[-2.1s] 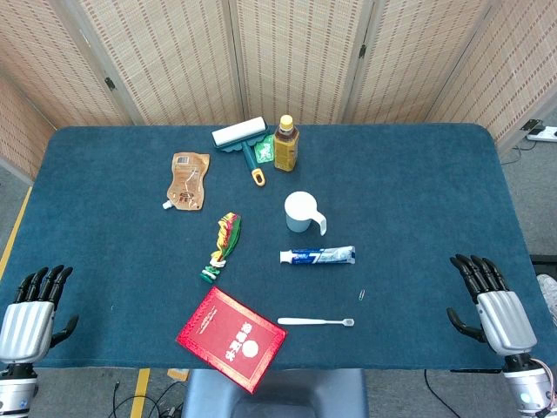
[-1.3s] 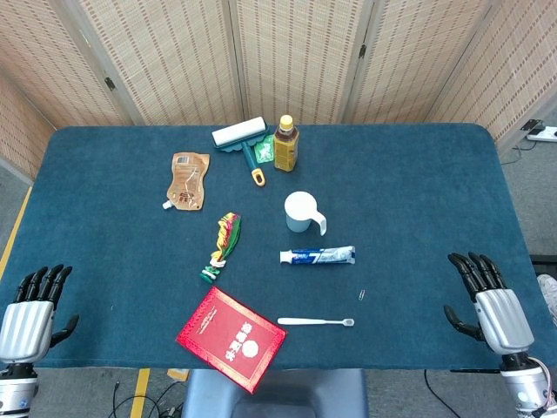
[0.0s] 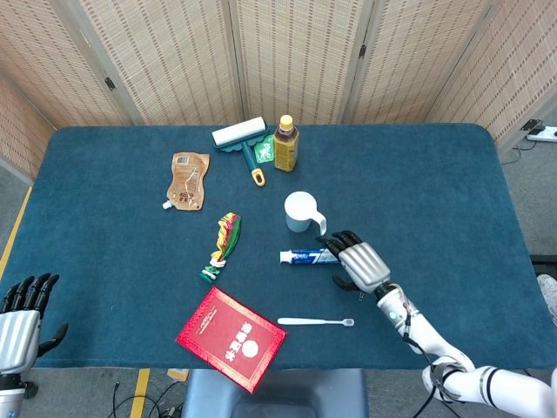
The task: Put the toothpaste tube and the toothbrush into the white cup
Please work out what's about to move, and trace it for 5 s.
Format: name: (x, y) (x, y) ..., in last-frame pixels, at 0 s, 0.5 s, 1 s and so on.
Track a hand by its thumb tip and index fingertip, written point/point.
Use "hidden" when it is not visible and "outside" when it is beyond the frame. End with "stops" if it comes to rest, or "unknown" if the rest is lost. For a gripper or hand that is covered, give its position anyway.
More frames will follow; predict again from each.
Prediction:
blue and white toothpaste tube: (319, 256) (319, 256) (319, 256) (319, 256) (323, 255) (337, 253) (360, 255) (369, 255) (366, 252) (345, 227) (345, 221)
left robot hand: (66, 324)/(57, 276) (57, 329)/(46, 280) (59, 329)/(48, 280) (60, 329)/(50, 281) (60, 329)/(51, 282) (62, 329)/(54, 281) (66, 328)/(58, 280) stops
right robot hand: (334, 279)/(318, 239) (313, 276)/(294, 241) (329, 272)/(314, 241) (330, 269)/(318, 244) (335, 265)/(324, 244) (349, 261)/(340, 242) (373, 259)/(362, 242) (377, 260)/(366, 245) (367, 260)/(357, 247) (348, 260)/(324, 244) (347, 262)/(321, 246)

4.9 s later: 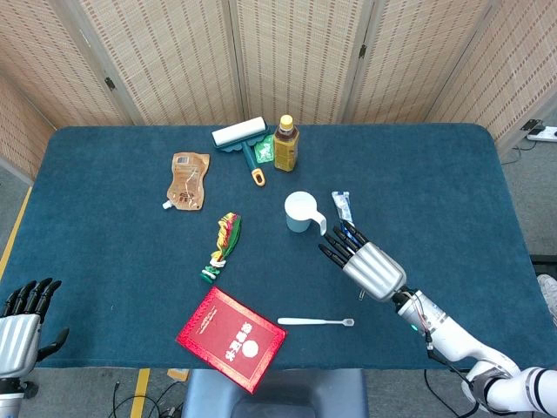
blue and white toothpaste tube: (346, 221) (343, 220) (342, 219) (356, 217) (368, 208) (365, 215) (366, 213) (362, 216) (357, 209) (354, 189) (313, 183)
left robot hand: (67, 329)/(60, 282) (65, 330)/(57, 284) (61, 334)/(53, 286) (59, 334)/(50, 288) (59, 334)/(51, 288) (58, 336)/(50, 289) (55, 338)/(46, 291) (54, 339)/(45, 292) (54, 339)/(45, 292) (56, 338)/(47, 291) (50, 339)/(41, 292)
right robot hand: (346, 261)/(319, 246) (348, 263)/(326, 247) (343, 260)/(320, 246) (371, 253)/(353, 235) (384, 241)/(369, 210) (374, 231)/(361, 188) (361, 226)/(352, 188) (350, 224)/(342, 195) (346, 217)/(341, 191) (350, 201)/(352, 174) (313, 193)/(319, 165)

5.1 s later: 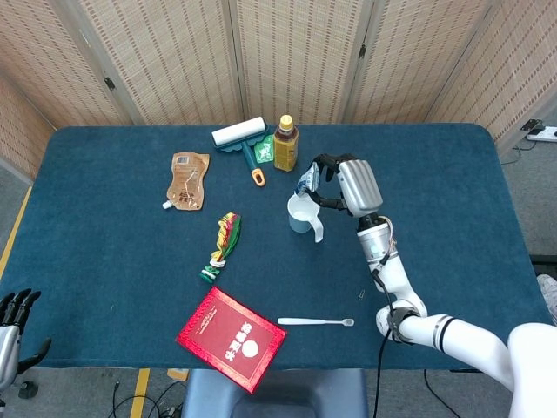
blue and white toothpaste tube: (307, 182) (309, 189) (304, 200) (304, 204) stops
left robot hand: (50, 340)/(40, 293) (49, 340)/(39, 293) (52, 340)/(42, 293) (52, 341)/(43, 293) (54, 340)/(45, 293) (62, 336)/(54, 289) (63, 335)/(56, 288) (59, 338)/(51, 290) (59, 339)/(51, 292) (57, 341)/(48, 293) (54, 343)/(45, 296)
right robot hand: (308, 192)/(314, 164) (309, 197)/(317, 169) (306, 207)/(312, 180) (301, 212)/(308, 187) (309, 212)/(314, 168) (321, 218)/(323, 171) (320, 262)/(310, 224) (312, 299)/(300, 277) (311, 322)/(296, 301) (294, 327)/(279, 307) (291, 326)/(276, 309)

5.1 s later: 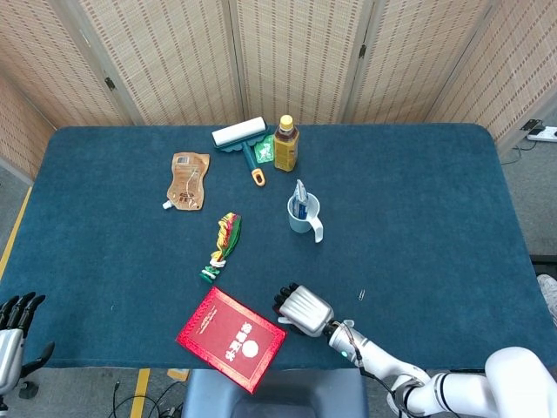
white toothbrush: (316, 321) (318, 317) (318, 315) (318, 312) (318, 311) (318, 309) (317, 304) (314, 295) (301, 288) (297, 279) (295, 269)
right robot hand: (291, 326)/(276, 310) (298, 323)/(284, 310) (296, 320)/(283, 309) (293, 318)/(279, 305) (293, 318)/(279, 306) (295, 319)/(281, 309) (297, 318)/(285, 308) (299, 309)/(289, 300) (296, 297)/(292, 285) (309, 287)/(304, 265) (330, 283)/(322, 248)

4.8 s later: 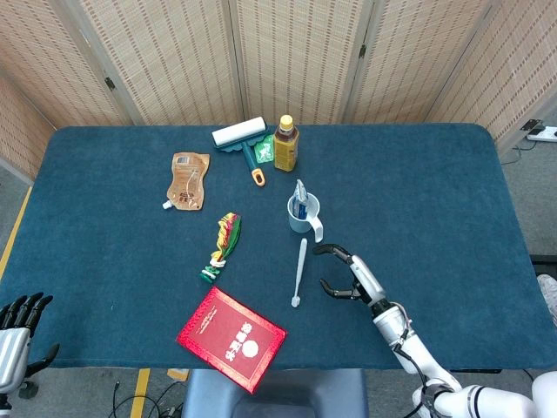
white toothbrush: (299, 273) (287, 263) (287, 263) (287, 263) (287, 263) (288, 264) (293, 266) (290, 265) (288, 261) (319, 229) (339, 198)
left robot hand: (58, 345)/(51, 297) (64, 341)/(57, 294) (57, 344)/(50, 297) (51, 348)/(42, 301) (50, 349)/(42, 302) (50, 350)/(42, 303) (50, 350)/(42, 302) (49, 349)/(41, 302) (53, 347)/(45, 300) (56, 347)/(49, 299) (57, 344)/(51, 298)
right robot hand: (321, 281)/(314, 251) (342, 286)/(334, 244) (313, 288)/(294, 270) (292, 276)/(276, 261) (287, 271)/(273, 260) (288, 270)/(275, 262) (291, 273)/(278, 265) (288, 272)/(276, 264) (289, 269)/(281, 258) (320, 235)/(315, 224) (339, 202)/(337, 192)

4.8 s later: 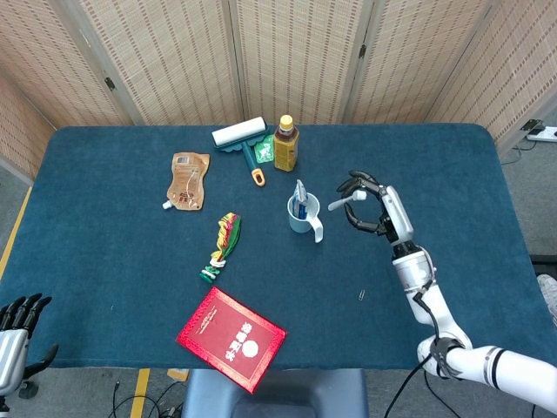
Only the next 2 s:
white toothbrush: (346, 200) (328, 194) (313, 205) stops
left robot hand: (57, 345)/(50, 298) (57, 344)/(51, 298) (54, 347)/(46, 300) (61, 340)/(54, 293) (67, 334)/(60, 287)
right robot hand: (346, 205)/(343, 195) (330, 198)/(327, 188) (316, 203)/(317, 192) (341, 214)/(341, 188) (361, 223)/(361, 185)

